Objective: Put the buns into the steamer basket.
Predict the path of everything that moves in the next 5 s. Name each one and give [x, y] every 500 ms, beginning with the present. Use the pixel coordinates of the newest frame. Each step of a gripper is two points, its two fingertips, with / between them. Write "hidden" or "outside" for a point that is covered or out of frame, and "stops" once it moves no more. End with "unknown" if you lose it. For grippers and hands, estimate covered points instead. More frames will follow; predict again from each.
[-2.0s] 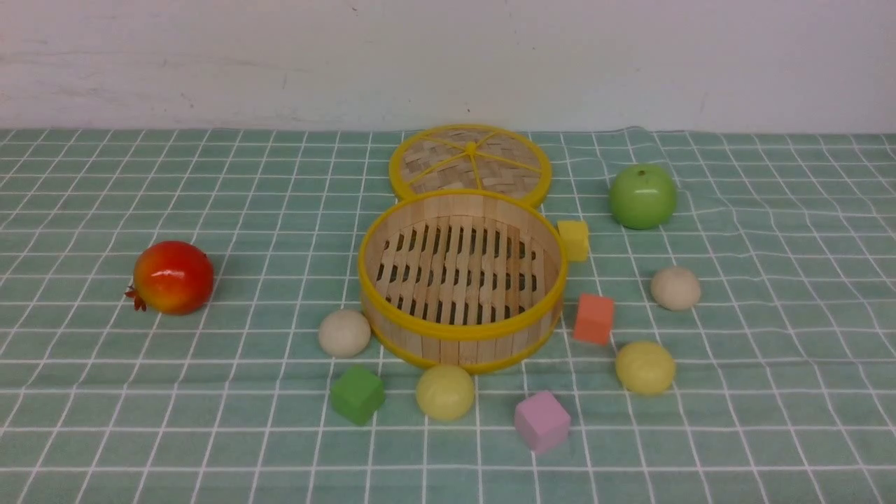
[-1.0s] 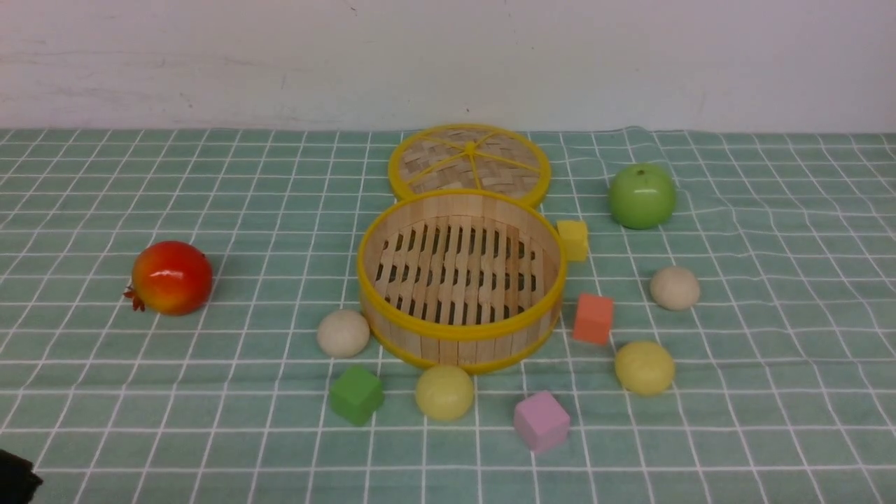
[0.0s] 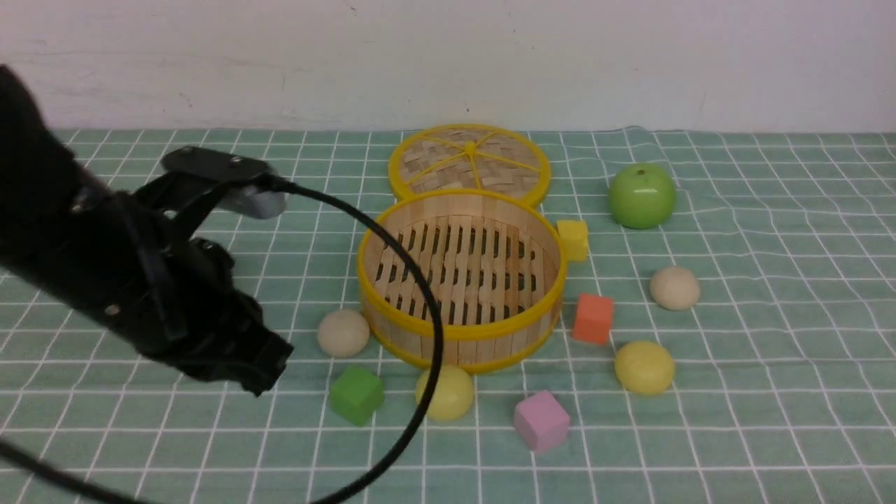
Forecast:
white bun: [344, 333] [344, 333] [344, 333] [344, 333] [344, 333] [344, 333] [344, 333] [342, 335] [323, 322] [372, 291] [398, 272]
robot's left gripper: [274, 338]/[274, 338] [345, 293]/[345, 293] [340, 286]/[362, 302] [348, 299]/[359, 307] [315, 241]/[315, 241] [327, 275]/[337, 281] [336, 283]/[357, 298] [343, 291]/[363, 303] [338, 288]/[339, 288] [412, 210]/[412, 210] [393, 217]/[422, 228]

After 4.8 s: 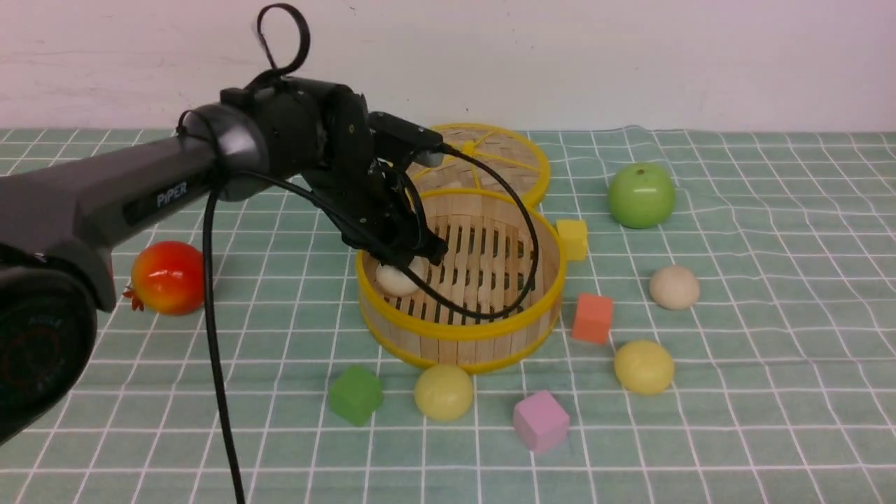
yellow bun: [445, 392] [445, 392] [445, 392] [445, 392] [445, 392] [443, 396] [445, 379] [459, 297] [447, 298] stops
robot's left gripper: [404, 234]/[414, 239] [379, 186]/[426, 195] [466, 344]/[483, 352] [451, 336]/[482, 354] [451, 344]/[482, 360] [448, 352]/[478, 368] [463, 365]/[463, 365] [474, 230]/[474, 231] [449, 257]/[464, 264] [397, 140]/[447, 147] [201, 269]/[201, 269]

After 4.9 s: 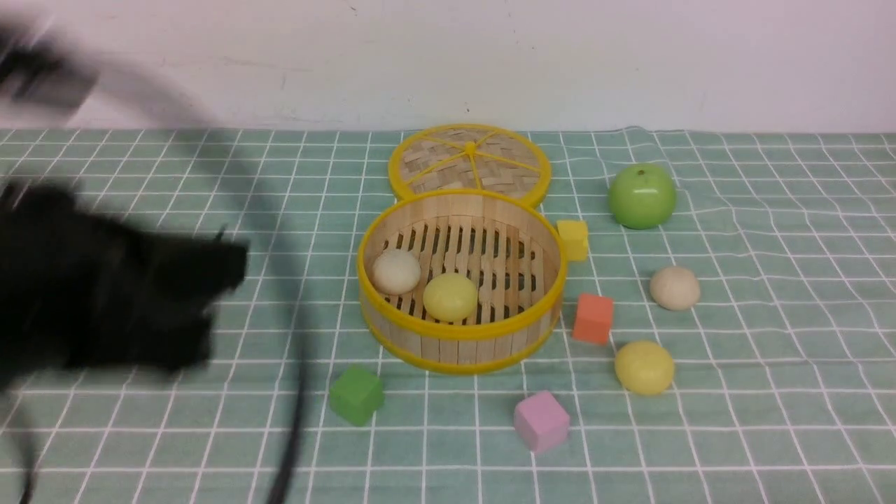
yellow bun: [645, 367] [645, 367] [645, 367] [645, 367] [645, 367] [645, 367] [649, 371] [653, 329] [605, 307] [544, 294] [504, 284]
robot's left gripper: [239, 211]/[242, 211] [121, 362]/[121, 362] [138, 395]/[138, 395] stops
robot's right gripper: outside outside outside [822, 416]/[836, 413] [659, 345]/[675, 340] [622, 350]/[651, 340] [636, 360]/[657, 352] [655, 335]/[657, 334] [550, 224]/[551, 223] [508, 273]/[511, 272] [519, 214]/[563, 198]

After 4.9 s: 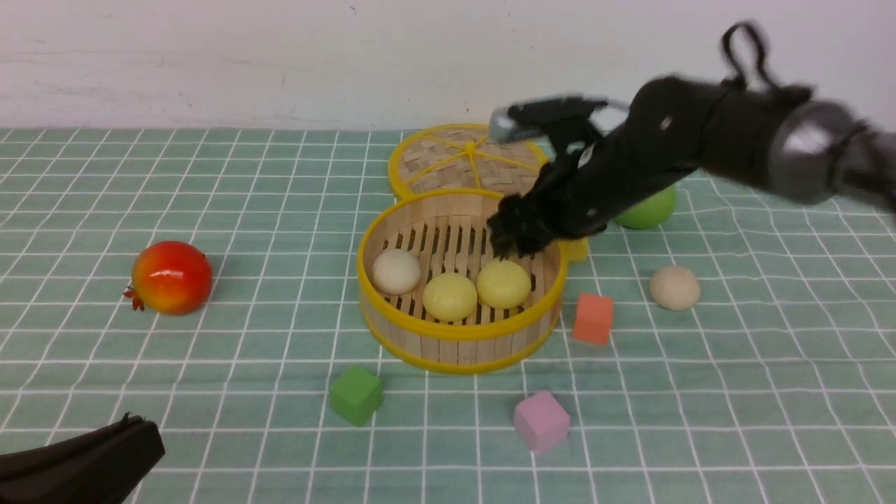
white bun: [675, 288] [675, 288] [675, 288] [676, 287] [588, 225] [462, 228] [454, 242] stops
robot's right gripper: [493, 253]/[532, 243] [672, 252]/[703, 248] [659, 267]/[684, 266] [665, 273]/[680, 272] [633, 193]/[635, 193] [459, 209]/[463, 207] [439, 225]/[484, 208] [627, 219]/[648, 207] [716, 213]/[716, 213] outside outside

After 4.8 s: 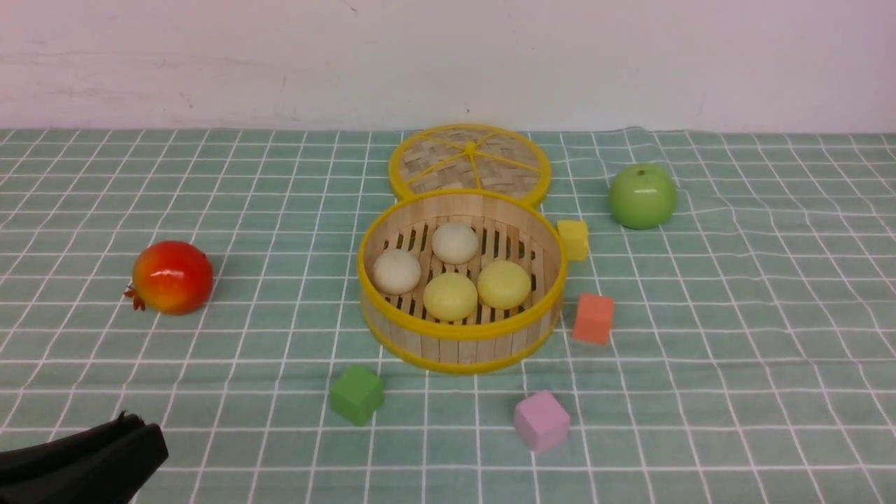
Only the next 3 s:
robot's left gripper: [132, 396]/[146, 403] [131, 395]/[148, 403] [131, 395]/[148, 403] outside outside stops

